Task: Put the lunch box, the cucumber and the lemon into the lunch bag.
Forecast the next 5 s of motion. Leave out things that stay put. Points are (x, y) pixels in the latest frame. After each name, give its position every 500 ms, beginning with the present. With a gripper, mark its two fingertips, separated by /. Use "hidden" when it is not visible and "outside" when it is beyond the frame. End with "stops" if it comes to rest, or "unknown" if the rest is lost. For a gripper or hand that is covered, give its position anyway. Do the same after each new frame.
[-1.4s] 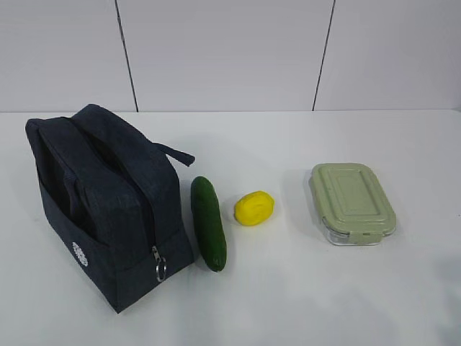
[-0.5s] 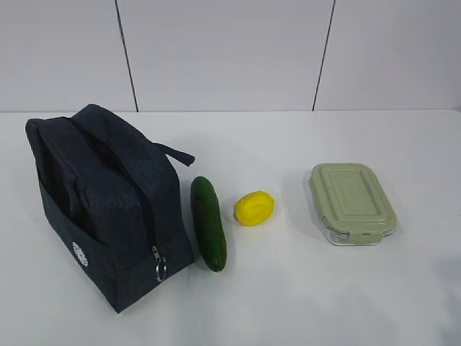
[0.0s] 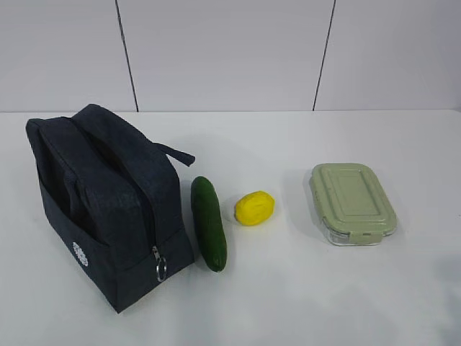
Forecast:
robot's right gripper: outside outside outside outside outside (442, 123)/outside (405, 146)/(433, 154) (396, 167)/(411, 179) (384, 169)/(400, 181) (375, 180)/(389, 193) (364, 182)/(377, 193)

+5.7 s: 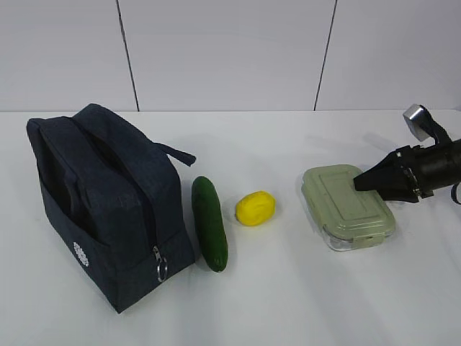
green-lidded glass lunch box: (349, 207) (348, 206) (346, 203) (344, 199) (345, 196) (349, 183) (349, 181) (347, 180) (340, 177) (325, 159) (312, 154)
robot's left gripper: outside outside outside outside outside outside outside outside outside outside (21, 148)/(35, 112)
robot's right gripper: (360, 187)/(369, 195) (359, 185)/(367, 193) (358, 184)/(367, 192) (358, 180)/(367, 191) (359, 178)/(368, 189) (363, 163)/(373, 175) (364, 161)/(374, 173) (363, 160)/(373, 172) (359, 158)/(369, 171) (337, 142)/(347, 155) (325, 132)/(336, 145)

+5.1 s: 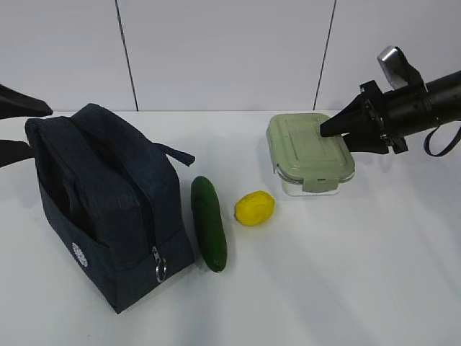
navy lunch bag: (110, 207) (110, 206) (115, 196) (112, 189) (96, 191) (99, 197) (85, 181) (82, 176) (83, 180) (83, 183) (94, 175)
green-lidded glass lunch box: (310, 154) (310, 153) (311, 145) (306, 135) (278, 118) (216, 97) (170, 100) (153, 112) (155, 124) (159, 135) (142, 149)
robot's left gripper: (29, 144)/(43, 109) (68, 160)/(78, 139) (83, 158)/(83, 158) (69, 135)/(69, 135) (68, 137)/(68, 137) (66, 142)/(66, 142) (53, 135)/(53, 135) (55, 115)/(55, 115) (71, 121)/(71, 121) (81, 114)/(81, 114) (95, 106)/(95, 106)
robot's right gripper: (324, 132)/(335, 145) (323, 133)/(334, 145) (323, 132)/(334, 146) (326, 112)/(337, 127) (296, 94)/(308, 111) (231, 62)/(247, 82) (183, 61)/(205, 81) (175, 62)/(199, 82) (166, 87)/(192, 101) (172, 100)/(197, 111) (133, 99)/(160, 108)

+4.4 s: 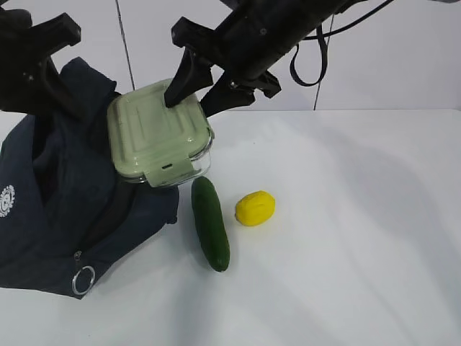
navy lunch bag: (82, 184) (92, 176) (100, 168) (107, 168) (130, 173) (128, 183) (115, 186) (108, 186) (99, 187) (92, 189) (80, 191)
green-lidded glass lunch box: (161, 133) (144, 147) (128, 159) (129, 171) (142, 195) (138, 213) (125, 215) (117, 214) (106, 214) (97, 215) hidden
green cucumber: (210, 223) (210, 223) (210, 223) (212, 223) (216, 223) (226, 224) (220, 222) (212, 219) (193, 213) (175, 208) (175, 208)
robot's left gripper: (78, 116)/(78, 116) (94, 105)/(94, 105) (101, 100)/(101, 100) (101, 97)/(101, 97) (97, 97)/(97, 97) (89, 105)/(89, 105) (83, 109)/(83, 109) (68, 108)/(68, 108) (66, 120)/(66, 120) (58, 118)/(59, 118) (31, 121)/(31, 120)
robot's right gripper: (173, 99)/(198, 110) (138, 97)/(165, 106) (110, 122)/(138, 131) (99, 120)/(127, 131) (92, 121)/(125, 132) (88, 125)/(122, 138) (127, 88)/(160, 102) (213, 93)/(245, 94) (218, 111)/(250, 113) (214, 129)/(246, 136) (192, 149)/(224, 159)

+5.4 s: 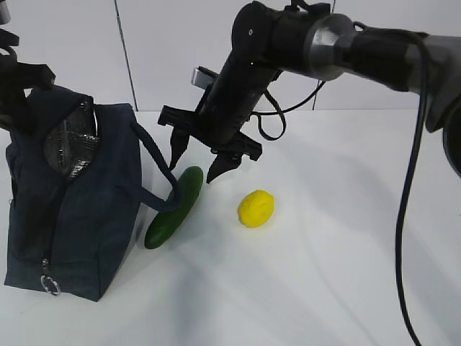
navy lunch bag: (75, 194) (75, 194) (75, 194) (75, 194) (75, 194) (76, 193) (77, 193) (82, 192) (90, 190) (96, 188) (98, 187)
green cucumber: (175, 208) (175, 208) (174, 208) (178, 206) (189, 158) (167, 96) (154, 80) (127, 94) (123, 136) (116, 150) hidden
robot's left gripper: (30, 128)/(30, 128) (31, 127)/(31, 127) (31, 127)/(31, 127) (31, 127)/(31, 127) (32, 127)/(32, 127) (36, 126)/(36, 126) (39, 125)/(39, 125) (47, 123)/(47, 123) (65, 118)/(65, 118) (78, 116)/(78, 116) (80, 116)/(80, 116)
robot's right gripper: (177, 164)/(209, 174) (164, 180)/(194, 191) (166, 192)/(193, 202) (169, 192)/(191, 199) (186, 154)/(209, 156) (165, 79)/(190, 85) (139, 45)/(169, 58) (106, 66)/(141, 77) (111, 115)/(142, 123) (108, 138)/(137, 145) (92, 143)/(133, 155)

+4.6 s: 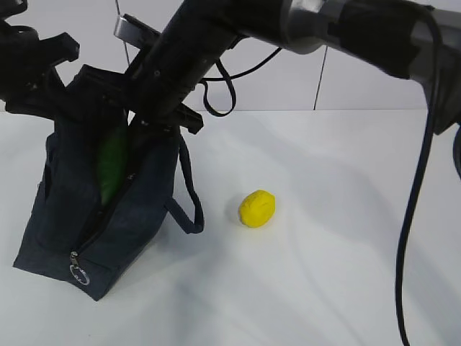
green cucumber: (114, 150) hidden hidden hidden hidden (124, 172) stops
yellow lemon: (256, 208) (256, 208) (256, 208) (256, 208) (256, 208) (256, 208) (256, 208) (257, 209) (261, 203) (267, 183) (255, 161)
robot's right gripper: (101, 136)/(130, 145) (90, 143)/(134, 155) (118, 65)/(165, 72) (211, 131)/(253, 122) (244, 180)/(287, 177) (237, 185)/(277, 195) (237, 204)/(273, 215) (243, 202)/(277, 214) (247, 204)/(276, 215) (251, 204)/(278, 213) (247, 152)/(278, 160)

